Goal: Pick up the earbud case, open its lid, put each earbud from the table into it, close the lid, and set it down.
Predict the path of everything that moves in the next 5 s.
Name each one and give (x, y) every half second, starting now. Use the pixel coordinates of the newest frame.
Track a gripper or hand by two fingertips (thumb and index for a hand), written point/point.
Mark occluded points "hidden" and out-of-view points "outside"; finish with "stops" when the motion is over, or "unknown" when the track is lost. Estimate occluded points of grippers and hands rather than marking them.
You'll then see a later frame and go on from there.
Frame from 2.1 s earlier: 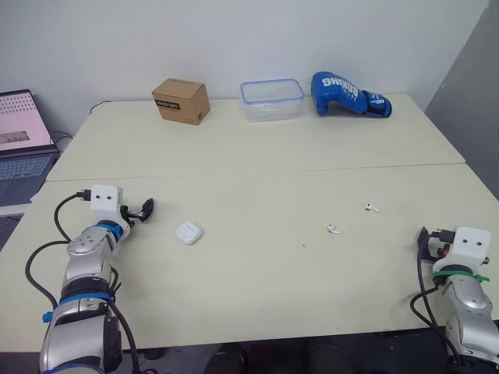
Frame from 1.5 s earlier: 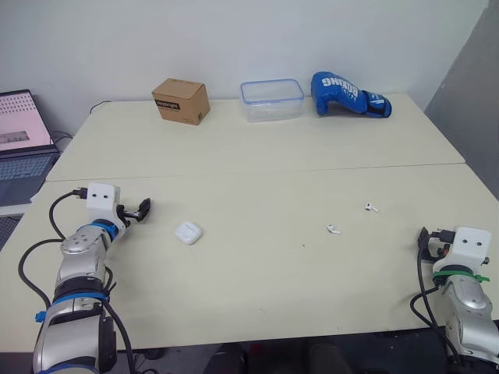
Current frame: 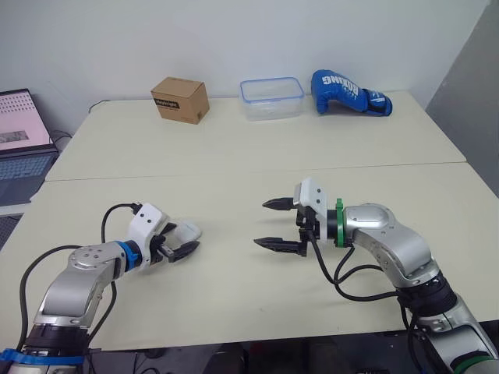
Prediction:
white earbud case: (188, 232) (213, 200) (256, 182) (269, 178) (270, 177) (275, 182) (281, 188) stops
left gripper: (200, 242)/(176, 224) (222, 212)/(207, 189) (257, 196)/(257, 166) (268, 193)/(272, 162) (269, 192)/(272, 161) (272, 195)/(275, 168) (276, 199)/(278, 178) (281, 200)/(283, 181) stops
right gripper: (253, 241)/(262, 205) (275, 201)/(292, 178) (261, 194)/(275, 180) (257, 192)/(272, 180) (257, 187)/(272, 179) (266, 191)/(277, 181) (276, 197)/(284, 184) (281, 198)/(286, 184) stops

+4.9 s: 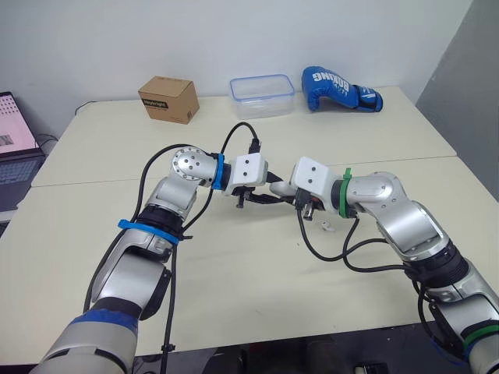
white earbud case: (284, 189) (289, 189) (292, 189) (289, 189) (287, 184) (281, 180) (281, 188) (281, 189) (283, 188) (285, 153) (281, 158)
left gripper: (285, 200)/(285, 182) (279, 203)/(283, 176) (280, 203)/(284, 173) (288, 196)/(291, 172) (286, 190)/(286, 177) (281, 185)/(277, 173) (281, 194)/(276, 181) (281, 196)/(276, 182) (281, 197)/(277, 184) (287, 162)/(279, 153) (284, 167)/(275, 158)
right gripper: (281, 197)/(287, 183) (286, 197)/(292, 183) (288, 197)/(295, 183) (286, 197)/(293, 183) (287, 196)/(298, 177) (290, 199)/(309, 169) (292, 171)/(316, 151) (295, 195)/(317, 171) (295, 168)/(319, 154) (317, 225)/(338, 205) (321, 235)/(331, 221)
human hand: outside outside (7, 171)/(16, 165) (13, 167)/(25, 159) (14, 163)/(23, 157) outside outside outside outside outside outside

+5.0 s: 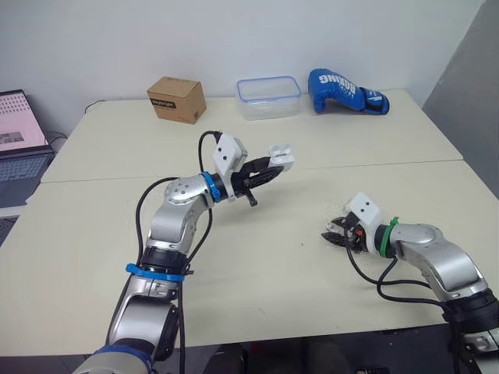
white earbud case: (281, 158) (281, 162) (287, 167) (289, 168) (298, 171) (306, 143) (310, 139) (310, 138) (311, 139) stops
white earbud: (332, 228) (377, 250) (435, 276) (443, 281) (360, 231) (306, 125) (308, 131) (307, 137) (308, 139) stops
left gripper: (284, 167)/(275, 158) (284, 171)/(275, 163) (290, 176)/(281, 168) (294, 177)/(284, 168) (302, 181)/(292, 172) (313, 151)/(301, 144) (316, 150)/(304, 143) (315, 149)/(303, 142) (315, 150)/(304, 144) stops
right gripper: (321, 235)/(331, 221) (375, 255)/(379, 246) (432, 283)/(436, 275) (441, 288)/(444, 280) (359, 235)/(362, 228) (299, 127)/(307, 122) (301, 133)/(309, 129) (300, 140)/(312, 134) (299, 144)/(319, 133) (299, 149)/(326, 133) (295, 152)/(318, 139)

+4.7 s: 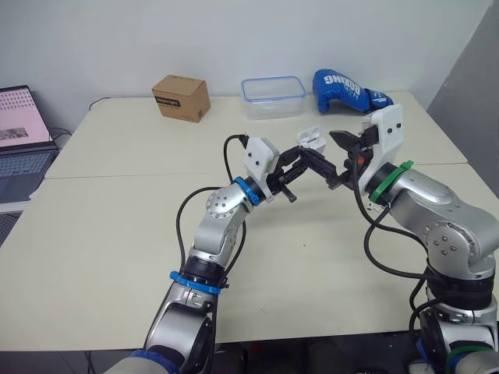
white earbud case: (312, 141) (311, 144) (311, 146) (314, 144) (315, 145) (316, 145) (316, 146) (307, 151) (299, 155) stops
white earbud: (308, 142) (307, 144) (306, 146) (309, 145) (310, 146) (311, 147) (311, 148) (302, 153) (295, 157) stops
white earbud: (371, 206) hidden hidden hidden hidden hidden hidden (372, 207) (372, 207) (372, 207) (382, 212)
left gripper: (316, 152)/(304, 146) (315, 154)/(304, 148) (315, 157)/(303, 150) (318, 155)/(306, 149) (319, 156)/(307, 149) (320, 157)/(308, 150) (319, 157)/(308, 150) (311, 160)/(299, 153) (303, 164)/(292, 156) stops
right gripper: (299, 150)/(329, 132) (292, 154)/(310, 143) (285, 157)/(292, 153) (298, 154)/(303, 151) (305, 154)/(310, 151) (308, 153)/(313, 150) (304, 158)/(309, 155) (348, 192)/(357, 183) (377, 212)/(385, 200) (371, 211)/(377, 202) (377, 215)/(381, 209)

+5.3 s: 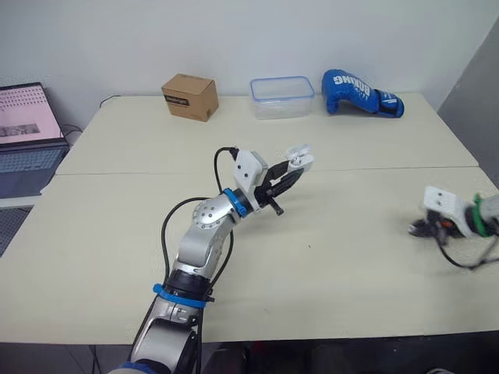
white earbud case: (299, 159) (297, 161) (300, 163) (305, 165) (313, 163) (317, 161) (316, 161) (316, 161) (318, 173) (324, 195) (321, 203)
white earbud: (296, 161) (294, 163) (297, 165) (302, 167) (310, 165) (313, 163) (312, 162) (311, 162) (314, 174) (317, 189) hidden
white earbud: (412, 229) (436, 252) (439, 258) (375, 204) (335, 158) (328, 149) (325, 155) (322, 160) (326, 172) (331, 189) hidden
left gripper: (304, 168)/(293, 161) (302, 170)/(291, 162) (305, 171)/(294, 164) (310, 174)/(299, 166) (318, 172)/(307, 164) (321, 170)/(310, 161) (320, 171)/(309, 162) (320, 172)/(309, 162) (321, 183)/(311, 173) (324, 204)/(315, 191) (321, 209)/(313, 197)
right gripper: (409, 232)/(412, 225) (433, 258)/(437, 251) (436, 264)/(439, 257) (372, 208)/(377, 201) (330, 159)/(337, 154) (321, 149)/(331, 143) (319, 156)/(333, 147) (319, 165)/(335, 154) (336, 175)/(347, 167) (338, 174)/(343, 169) (326, 182)/(332, 176)

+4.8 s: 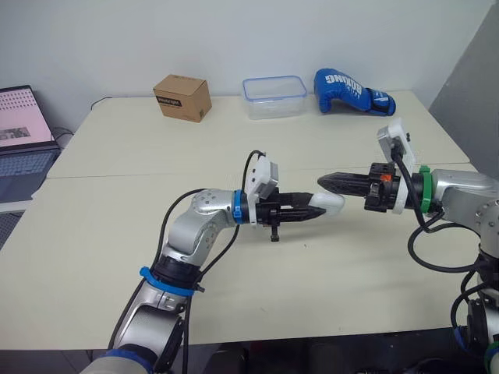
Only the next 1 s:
white earbud case: (327, 203) (313, 203) (298, 213)
left gripper: (326, 210)/(318, 196) (314, 207)/(306, 198) (296, 215)/(288, 208)
right gripper: (317, 182)/(323, 177) (340, 182)/(345, 175) (337, 229)/(353, 206)

